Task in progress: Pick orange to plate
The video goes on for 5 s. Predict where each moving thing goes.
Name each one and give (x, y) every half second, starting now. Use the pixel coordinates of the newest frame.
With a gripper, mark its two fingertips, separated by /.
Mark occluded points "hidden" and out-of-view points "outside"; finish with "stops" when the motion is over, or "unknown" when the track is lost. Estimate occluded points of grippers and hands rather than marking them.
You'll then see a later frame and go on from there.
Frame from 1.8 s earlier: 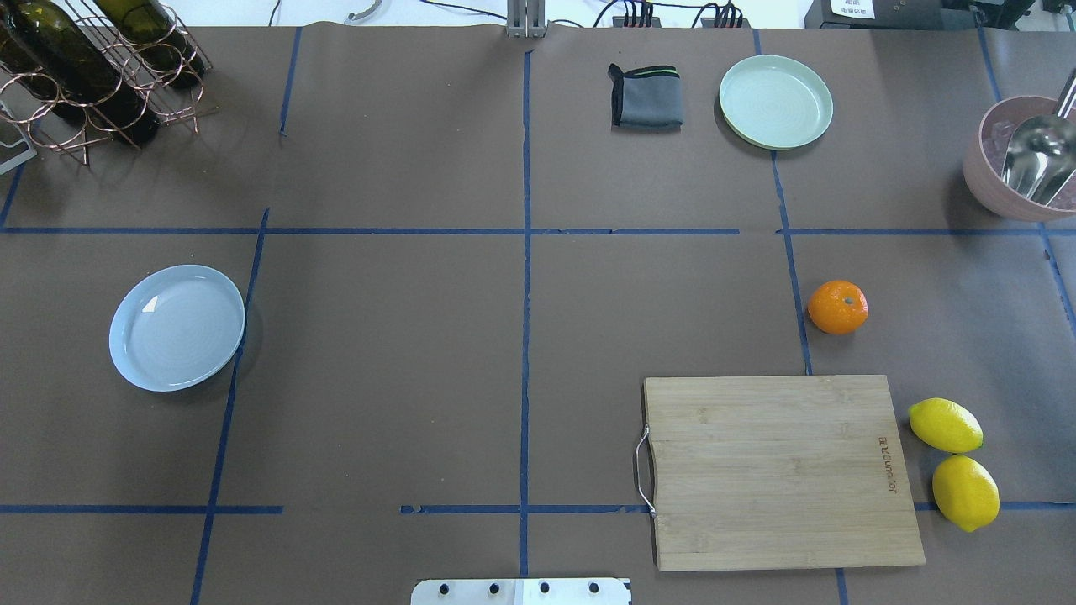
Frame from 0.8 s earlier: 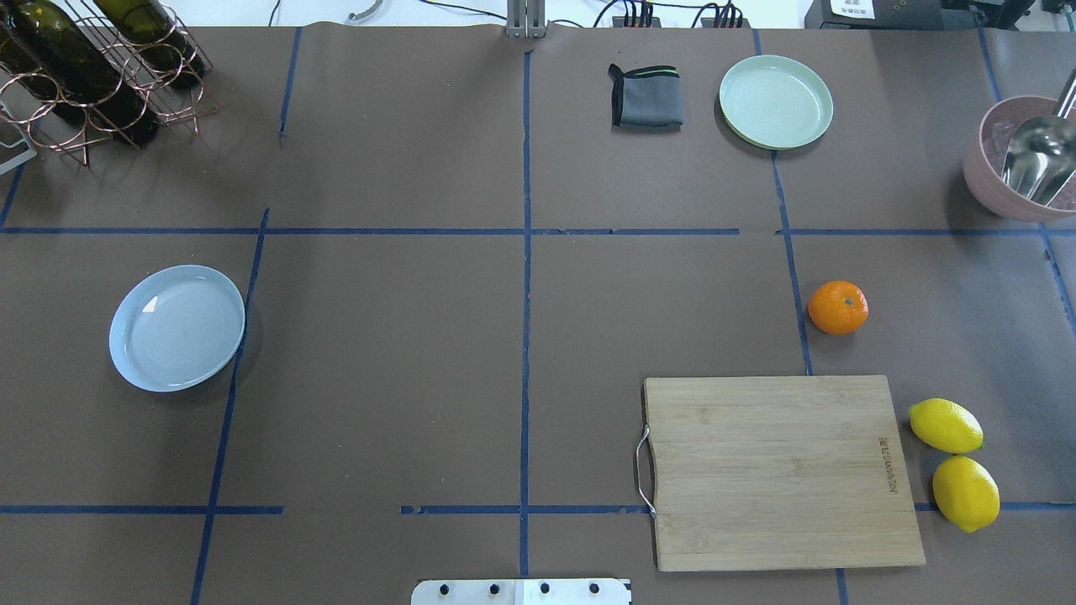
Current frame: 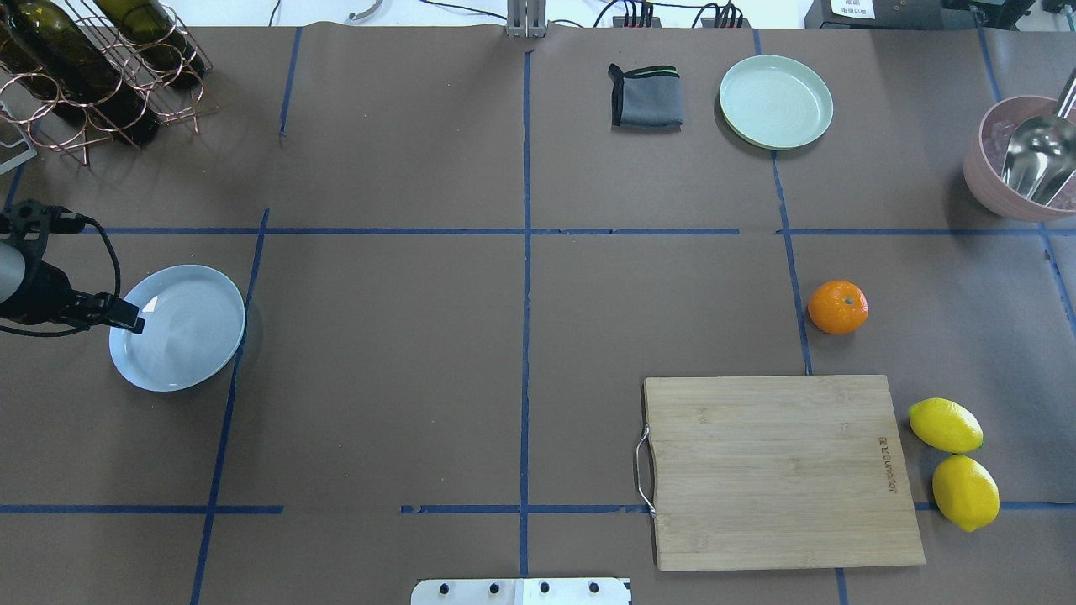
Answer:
light blue plate: (177, 328) (180, 328) (184, 328) (271, 305) (424, 288) (514, 310) (526, 323) stops
robot's left gripper: (93, 324)/(141, 328) (108, 330)/(145, 333) (124, 332)/(141, 334) (200, 312)/(201, 312) (390, 293)/(391, 293) (454, 323)/(455, 323) (466, 336)/(468, 336) (459, 335)/(484, 328) (453, 327)/(483, 318) (449, 326)/(479, 317) (444, 328)/(475, 319)
robot's right gripper: outside outside outside outside outside outside outside (1013, 240)/(1064, 228) (890, 264)/(942, 257) (839, 284)/(893, 277) (813, 292)/(868, 283)

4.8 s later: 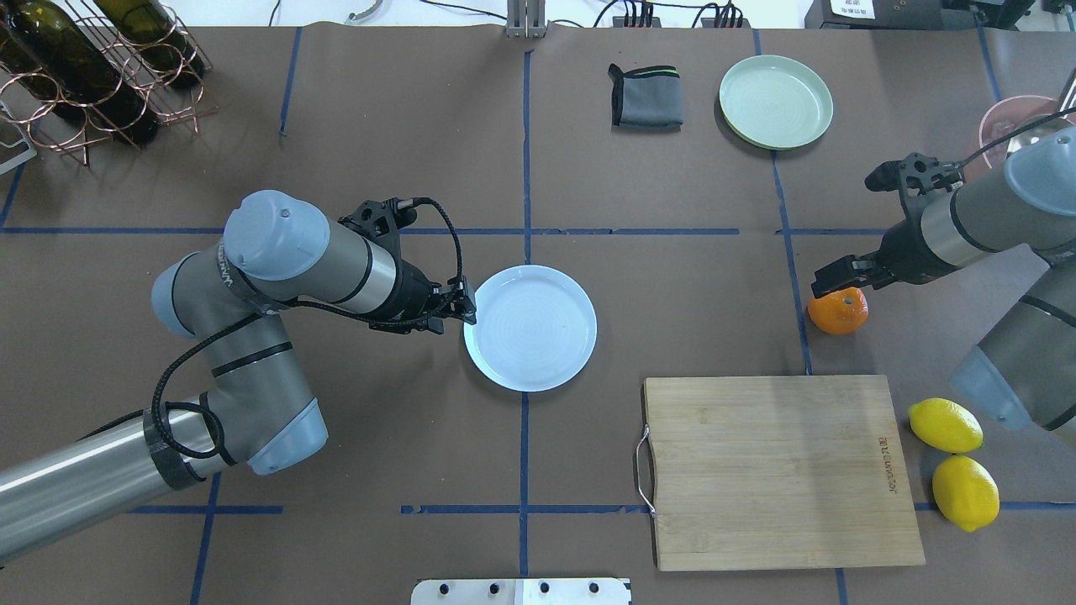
orange: (837, 308) (837, 308) (837, 308) (837, 308) (823, 301) (760, 285) (620, 292) (542, 307) (531, 318) stops
robot's left gripper: (445, 328)/(475, 319) (444, 328)/(475, 319) (444, 326)/(475, 317) (388, 313)/(433, 297) (269, 302)/(324, 285) (165, 283)/(223, 280) (47, 259)/(110, 272) (34, 256)/(97, 271) (36, 257)/(99, 272) (39, 260)/(101, 275) (27, 257)/(88, 273)
robot's right gripper: (816, 291)/(870, 283) (814, 295)/(869, 285) (810, 305)/(865, 296) (804, 314)/(860, 307) (805, 314)/(853, 308) (732, 281)/(780, 280) (587, 290)/(638, 298) (513, 303)/(564, 313) (505, 317)/(555, 325) (501, 316)/(561, 325) (516, 305)/(580, 312)

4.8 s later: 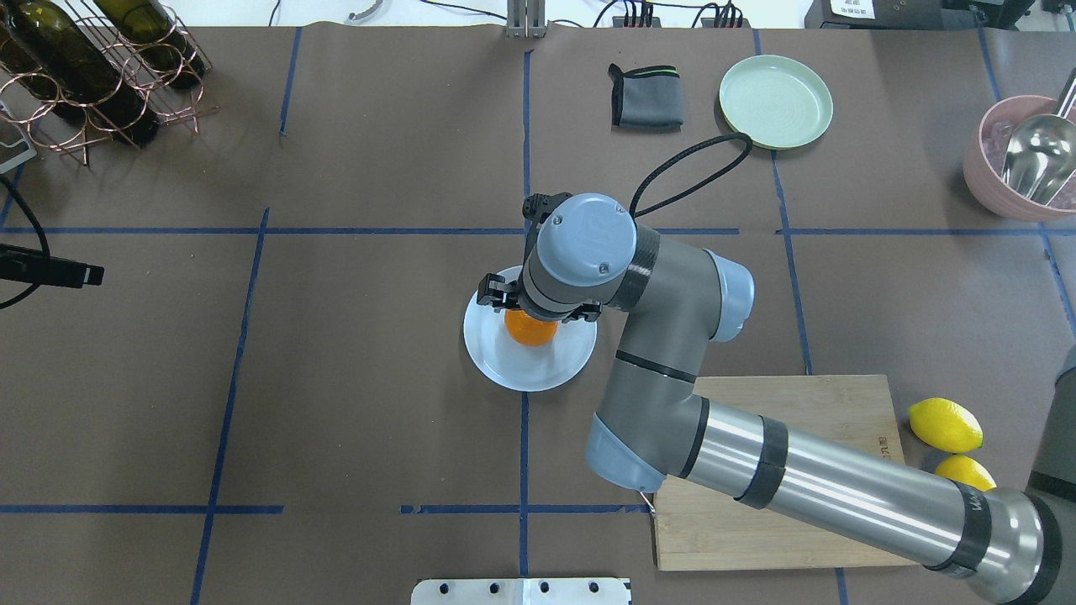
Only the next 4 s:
robot's left gripper: (37, 260)/(98, 275) outside/(34, 263) outside outside outside outside outside outside outside
robot's right gripper: (501, 308)/(562, 317) (584, 297)/(654, 301) (803, 240)/(873, 235) (1031, 226)/outside outside outside outside outside outside

